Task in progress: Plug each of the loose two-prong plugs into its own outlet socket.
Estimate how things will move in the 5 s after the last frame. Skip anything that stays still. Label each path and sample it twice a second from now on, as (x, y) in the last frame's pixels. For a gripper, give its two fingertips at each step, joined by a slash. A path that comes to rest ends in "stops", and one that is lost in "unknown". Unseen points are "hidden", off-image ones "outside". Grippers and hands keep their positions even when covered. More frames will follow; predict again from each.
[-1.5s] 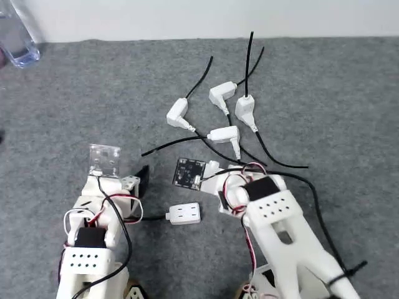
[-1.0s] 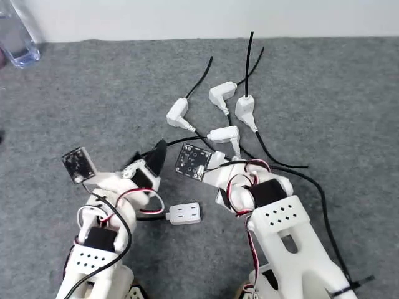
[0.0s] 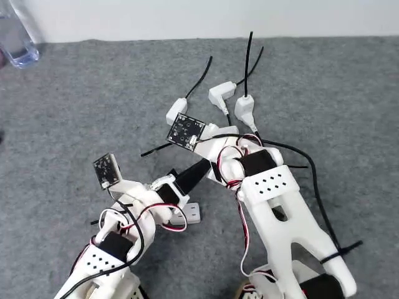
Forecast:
left gripper: (208, 159)/(173, 169) (205, 161)/(171, 168) (202, 162)/(169, 167) (200, 162)/(168, 165) (199, 160)/(166, 163) (197, 159)/(164, 162) (196, 158)/(164, 162) (195, 158)/(164, 162) (195, 158)/(165, 161) stops
right gripper: (217, 171)/(226, 159) (214, 176)/(224, 163) (212, 180)/(221, 167) (210, 182)/(220, 168) (211, 181)/(220, 167) (211, 179)/(220, 165) (209, 178)/(219, 164) stops

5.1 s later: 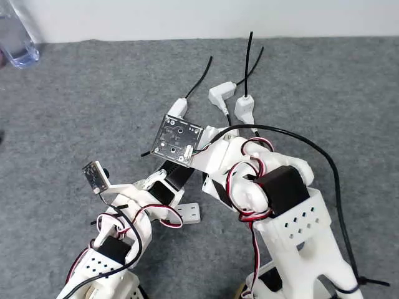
white two-prong plug with black cord: hidden hidden hidden hidden hidden (237, 181) (232, 185) (226, 191) (220, 197) stops
left gripper: (197, 158)/(168, 161) (199, 160)/(170, 162) (198, 159)/(170, 162) (170, 138)/(146, 147) (145, 138)/(115, 161) (129, 153)/(89, 177) (125, 165)/(88, 185) (122, 175)/(94, 191) (120, 186)/(99, 198) stops
right gripper: (207, 176)/(217, 163) (208, 177)/(218, 163) (207, 177)/(218, 163) (207, 175)/(217, 161) (213, 171)/(220, 157) (216, 181)/(219, 167) (214, 192)/(213, 178) (211, 200)/(208, 187) (208, 208)/(202, 196) stops

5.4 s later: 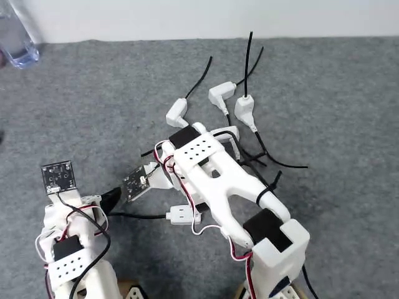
white two-prong plug with black cord: (219, 196) (218, 194) (216, 194) (215, 194) (217, 194) (220, 196) (224, 199) (228, 204) (240, 191) (247, 183) hidden
left gripper: (120, 188)/(100, 199) (120, 188)/(100, 199) (120, 188)/(100, 199) (120, 188)/(100, 199) (120, 188)/(100, 199) (120, 188)/(100, 199) (120, 188)/(100, 199) (120, 188)/(100, 199) (129, 170)/(89, 179) (145, 147)/(99, 158) (166, 128)/(126, 143)
right gripper: (206, 210)/(201, 198) (206, 209)/(200, 197) (205, 210)/(199, 198) (204, 210)/(198, 198) (206, 210)/(200, 198) (210, 211)/(205, 199) (213, 213)/(207, 201) (214, 217)/(208, 205) (218, 196)/(217, 183) (219, 172)/(223, 159) (215, 154)/(223, 142)

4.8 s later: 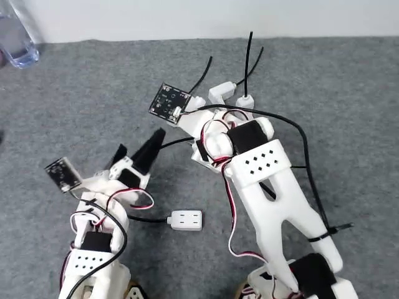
left gripper: (163, 129)/(122, 145) (171, 127)/(133, 141) (171, 128)/(133, 143) (171, 128)/(133, 143) (174, 131)/(137, 146) stops
right gripper: (216, 154)/(224, 142) (214, 153)/(222, 141) (201, 148)/(209, 135) (197, 145)/(205, 132) (192, 146)/(200, 134) (192, 146)/(200, 134) (190, 143)/(198, 131) (190, 140)/(198, 127) stops

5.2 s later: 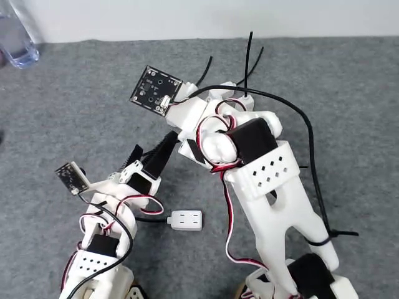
white two-prong plug with black cord: hidden hidden hidden (249, 176) (231, 187) (223, 202) (220, 215) (221, 212) (216, 208) (216, 210) (216, 211)
left gripper: (175, 131)/(137, 145) (178, 136)/(142, 147) (166, 130)/(129, 144) (123, 123)/(86, 147) (89, 162)/(68, 185) (79, 174)/(64, 196) (75, 177)/(61, 198) stops
right gripper: (191, 139)/(199, 126) (192, 139)/(200, 126) (197, 139)/(205, 126) (215, 164)/(219, 150) (210, 196)/(208, 183) (204, 215)/(201, 202) (202, 227)/(198, 214) (202, 224)/(198, 211) (198, 220)/(195, 207) (199, 222)/(195, 209) (199, 224)/(195, 211)

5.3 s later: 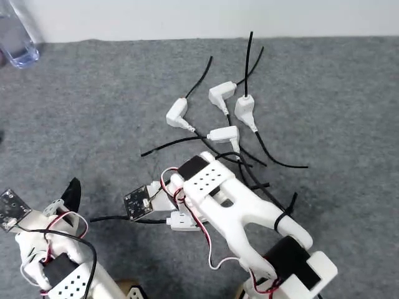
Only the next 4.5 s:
white outlet socket with black cord: (171, 221) (171, 221) (167, 220) (166, 221) (165, 221) (164, 221) (169, 204) (201, 138) (210, 110) (209, 104)
right gripper: (199, 226)/(195, 212) (198, 227)/(194, 214) (192, 230)/(191, 217) (188, 233)/(189, 220) (186, 234)/(188, 221) (185, 234)/(186, 221) (190, 216)/(195, 203) (212, 160)/(222, 152) (216, 133)/(228, 127) (214, 127)/(226, 121)

